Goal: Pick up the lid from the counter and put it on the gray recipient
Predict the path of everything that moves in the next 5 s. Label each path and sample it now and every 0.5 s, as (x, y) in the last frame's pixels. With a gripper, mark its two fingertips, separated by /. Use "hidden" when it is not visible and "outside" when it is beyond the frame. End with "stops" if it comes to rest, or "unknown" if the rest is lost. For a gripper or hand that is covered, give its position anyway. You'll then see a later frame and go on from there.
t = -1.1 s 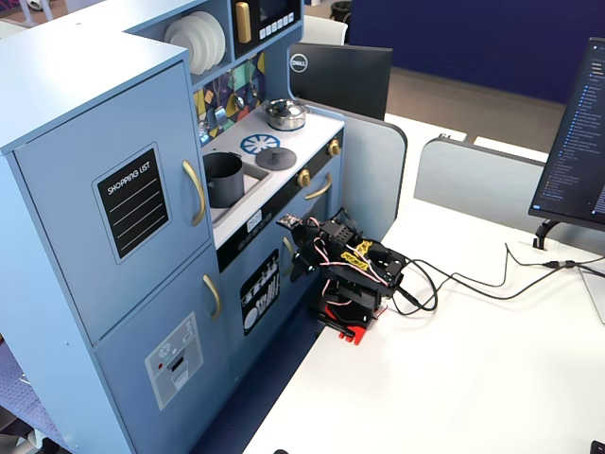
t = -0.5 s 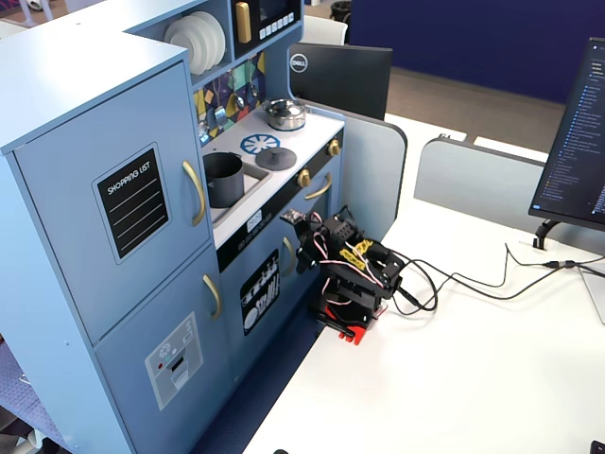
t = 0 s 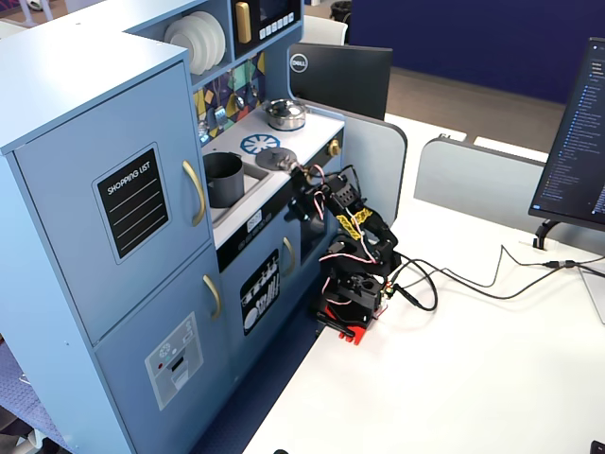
gray pot lid: (276, 158) (276, 158) (276, 158) (276, 158) (275, 158) (274, 158) (264, 155) (248, 150) (231, 146) (226, 150) (223, 156)
black robot gripper: (286, 219)/(288, 220) (290, 163)/(291, 170) (295, 154)/(273, 159) (287, 154)/(268, 162) (283, 152)/(266, 158) (278, 150)/(265, 154) (266, 147)/(256, 150) (248, 143)/(241, 146) (231, 139)/(226, 142) (224, 144)/(220, 147) (219, 151)/(215, 155)

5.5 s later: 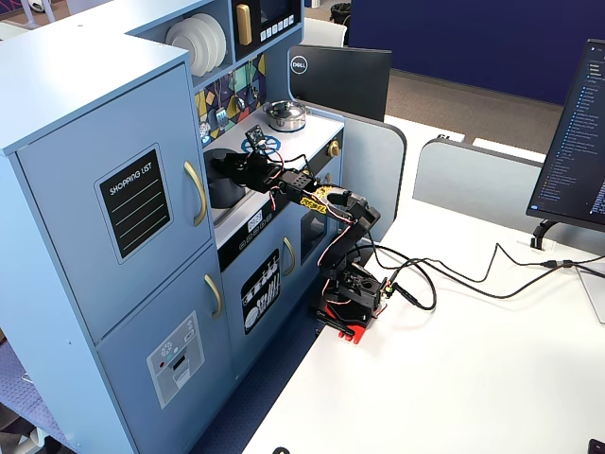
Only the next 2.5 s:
black robot gripper: (215, 159)/(211, 163) (218, 157)/(210, 164) (235, 168)/(223, 179) (281, 233)/(280, 237) (294, 281)/(296, 282) (292, 277)/(294, 278)

